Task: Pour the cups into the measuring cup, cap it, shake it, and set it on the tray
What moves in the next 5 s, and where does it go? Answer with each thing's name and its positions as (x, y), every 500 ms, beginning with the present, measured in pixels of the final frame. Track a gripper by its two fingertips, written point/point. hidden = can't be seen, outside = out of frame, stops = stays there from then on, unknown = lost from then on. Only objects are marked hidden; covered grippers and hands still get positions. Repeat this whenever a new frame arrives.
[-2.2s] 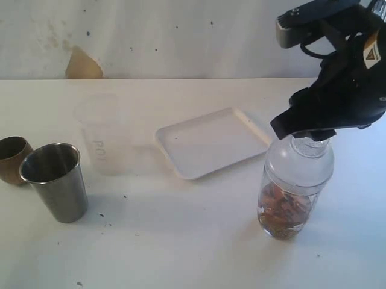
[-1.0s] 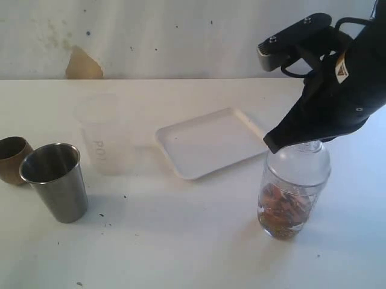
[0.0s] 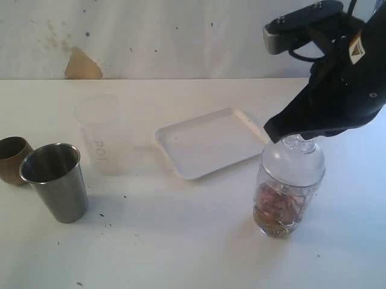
robot's right gripper: (303, 133)/(303, 133) (298, 128)/(298, 128) (293, 138)/(293, 138) (293, 134)/(293, 134) (279, 99)/(317, 75) (279, 60)/(343, 30) (278, 112)/(349, 82) (272, 191)/(333, 162) (268, 225)/(323, 194) (262, 214)/(316, 187) (248, 206)/(300, 181)

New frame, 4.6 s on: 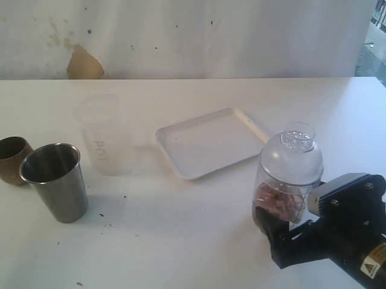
clear shaker measuring cup with domed lid: (286, 183) (286, 183) (288, 182) (288, 182) (288, 182) (293, 178) (276, 157) (259, 136) (242, 116) (199, 91) (170, 76)
robot's right gripper: (259, 212)/(313, 186) (247, 206)/(299, 181) (253, 196)/(307, 176) (246, 186)/(299, 171) (248, 185)/(301, 171) (258, 180)/(304, 171) (228, 172)/(271, 154) (222, 140)/(266, 128) (202, 131)/(249, 115) (174, 109)/(220, 92) (144, 107)/(181, 81)

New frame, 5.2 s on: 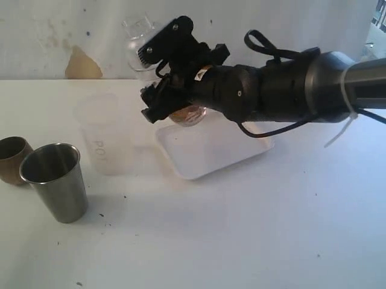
clear shaker measuring cup with domed lid: (162, 72) (188, 64) (188, 72) (183, 74) (174, 77) (177, 86) (169, 82) (162, 78) (155, 74) (158, 71) (166, 69)
robot's right gripper: (146, 91)/(181, 60) (179, 82)/(203, 43) (184, 98)/(197, 56) (177, 99)/(189, 57) (173, 98)/(180, 55) (179, 104)/(181, 62) (172, 95)/(175, 53) (168, 93)/(169, 51) (161, 92)/(158, 49) (164, 87)/(164, 45) (168, 87)/(171, 44)

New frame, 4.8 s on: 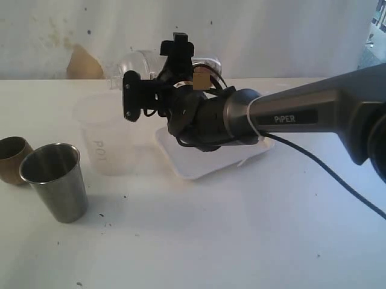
clear shaker measuring cup with domed lid: (164, 70) (169, 69) (163, 67) (158, 65) (152, 63) (148, 60) (149, 59) (149, 57) (149, 53) stops
robot's right gripper: (167, 88)/(170, 46) (169, 87)/(173, 45) (160, 77)/(164, 34) (156, 79)/(154, 37) (156, 77)/(152, 35) (153, 75)/(147, 33) (154, 73)/(148, 31) (156, 68)/(149, 27) (154, 65)/(144, 24) (158, 62)/(148, 22) (155, 61)/(143, 21)

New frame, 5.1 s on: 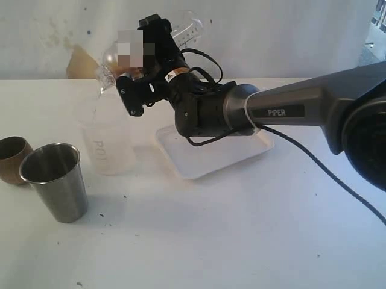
robot's right gripper: (155, 61)/(143, 21) (153, 60)/(139, 21) (157, 56)/(144, 17) (156, 51)/(140, 13) (152, 51)/(135, 13) (149, 50)/(130, 14) (149, 52)/(130, 15) (161, 59)/(146, 21) (158, 54)/(140, 18) (154, 51)/(135, 17) (154, 51)/(135, 17)

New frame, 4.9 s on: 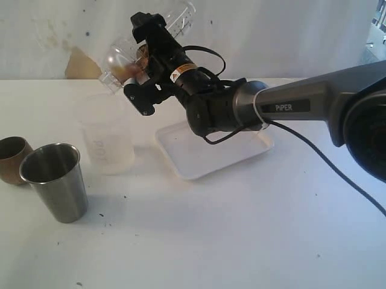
clear shaker measuring cup with domed lid: (147, 46) (147, 46) (145, 46) (143, 46) (137, 47) (132, 46) (140, 40) (148, 35) (137, 41) (130, 45) (125, 53)
robot's right gripper: (154, 51)/(135, 17) (154, 51)/(135, 17) (154, 51)/(135, 17) (154, 51)/(134, 17) (145, 51)/(120, 21) (141, 50)/(115, 21) (150, 46)/(128, 14) (155, 42)/(133, 11) (144, 43)/(118, 17) (137, 46)/(110, 22) (134, 51)/(106, 29)

